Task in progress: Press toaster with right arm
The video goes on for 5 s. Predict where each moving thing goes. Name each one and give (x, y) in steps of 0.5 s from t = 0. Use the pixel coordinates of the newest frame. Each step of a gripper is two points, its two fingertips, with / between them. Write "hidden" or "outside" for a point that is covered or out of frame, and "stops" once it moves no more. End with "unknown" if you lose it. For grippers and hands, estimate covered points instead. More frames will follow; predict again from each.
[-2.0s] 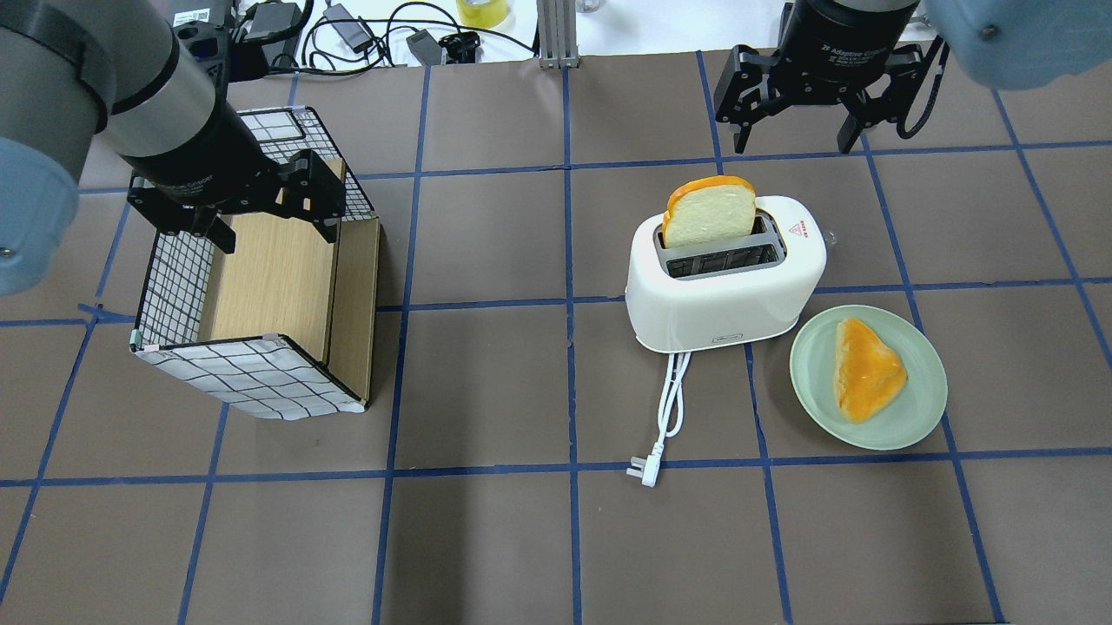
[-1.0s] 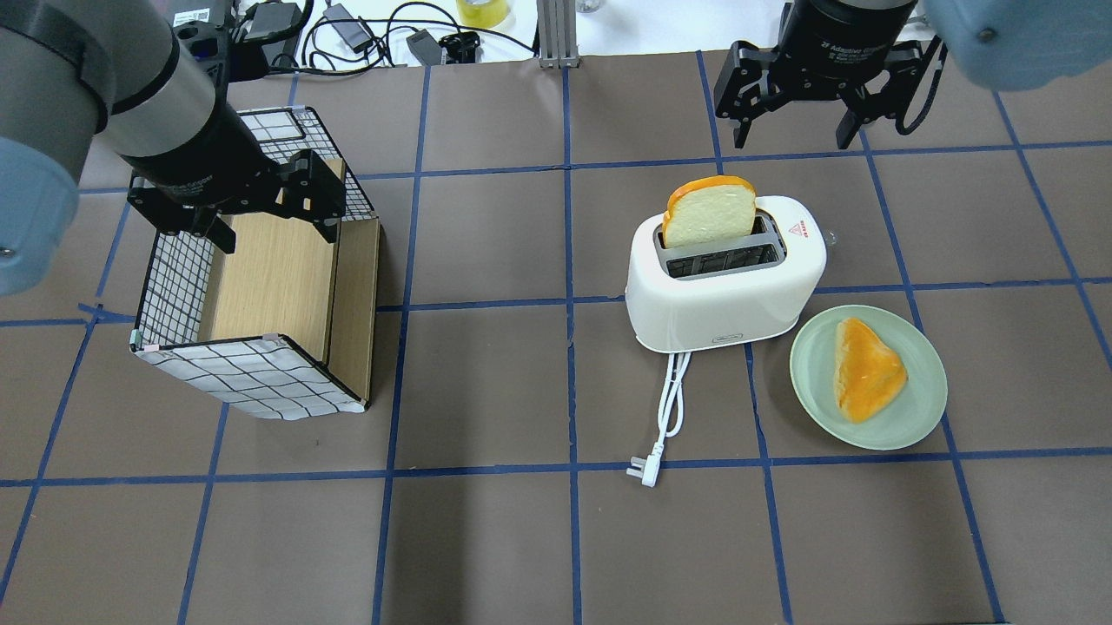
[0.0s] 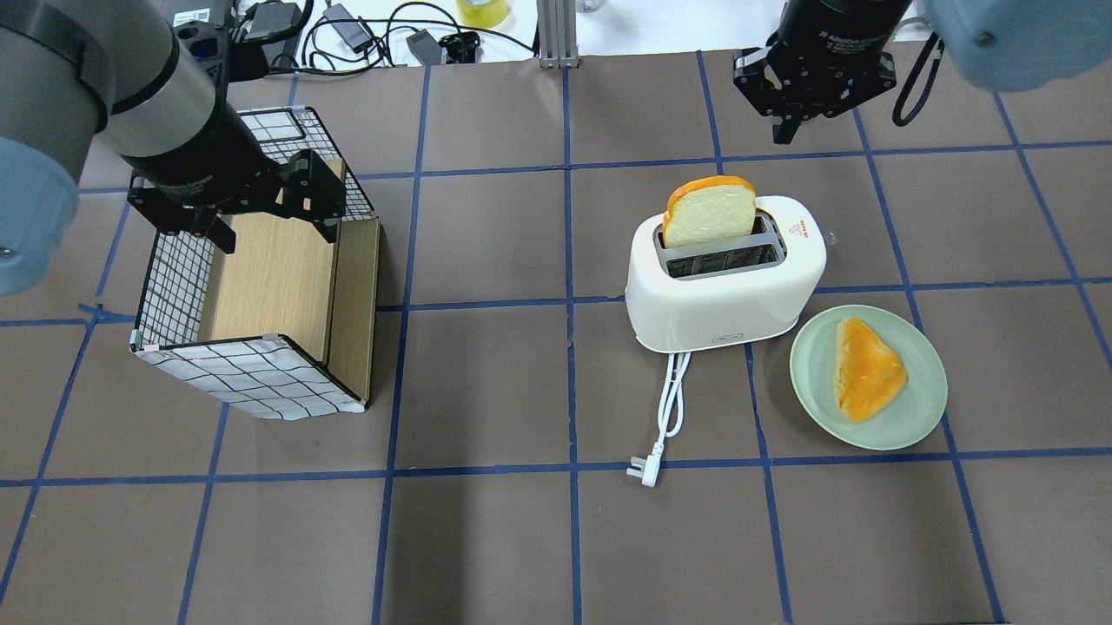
robot's right gripper: (780, 136)/(781, 136) (780, 135)/(781, 135) (797, 125)/(797, 125) (875, 108)/(875, 108) (907, 140)/(908, 140) (886, 188)/(886, 188) (866, 205)/(866, 205) (852, 224)/(853, 224) (841, 228)/(841, 228) (831, 233)/(832, 233) (829, 236)/(830, 236)

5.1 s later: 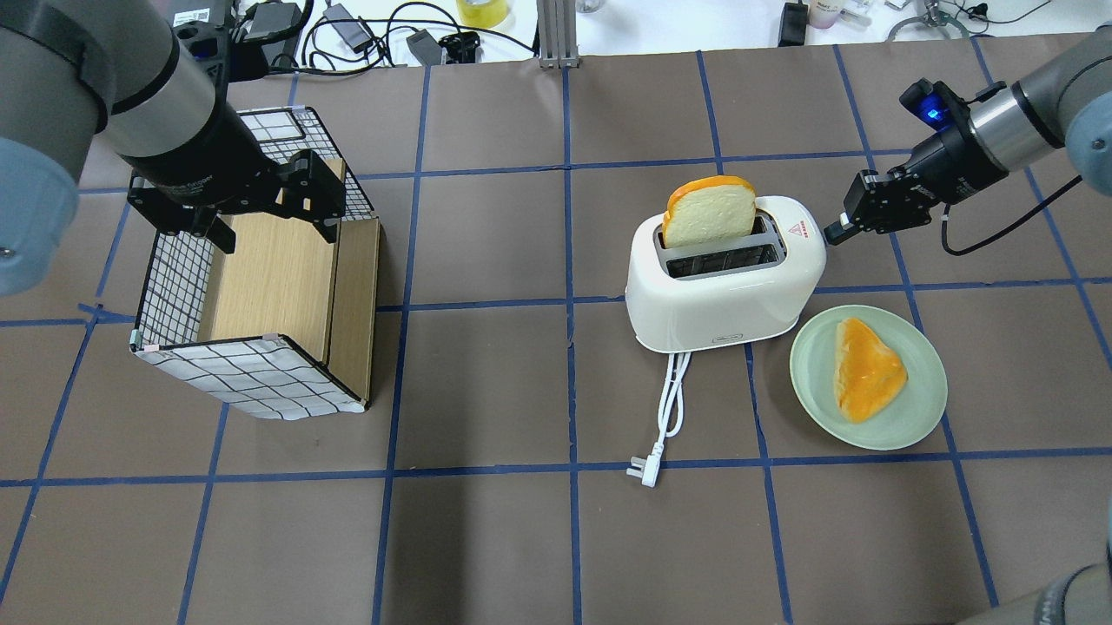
robot's right gripper: (829, 236)/(829, 236) (828, 238)/(828, 238) (826, 240)/(826, 240) (821, 239)/(821, 239) (818, 241)/(818, 241) (814, 248)/(815, 248) (813, 251)/(814, 251) (815, 249)/(815, 249) (826, 235)/(826, 235) (834, 217)/(834, 217) (871, 172)/(871, 172)

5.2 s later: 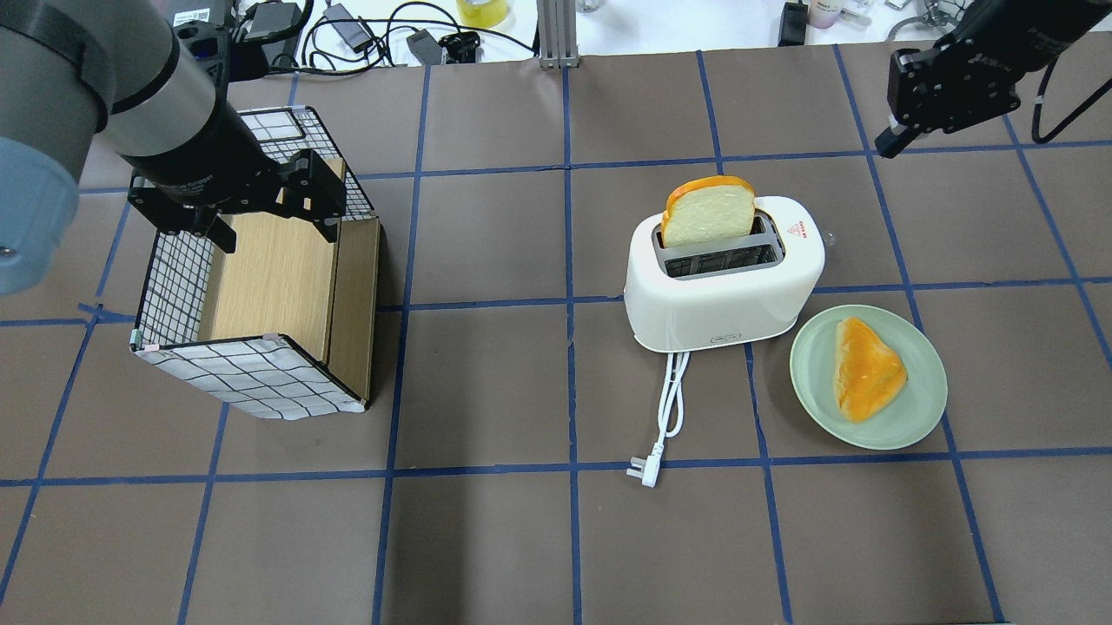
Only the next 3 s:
robot's right gripper: (881, 151)/(881, 151) (852, 140)/(852, 140) (811, 157)/(811, 157) (802, 159)/(802, 159) (795, 127)/(795, 127) (783, 120)/(807, 120) (755, 113)/(842, 112)

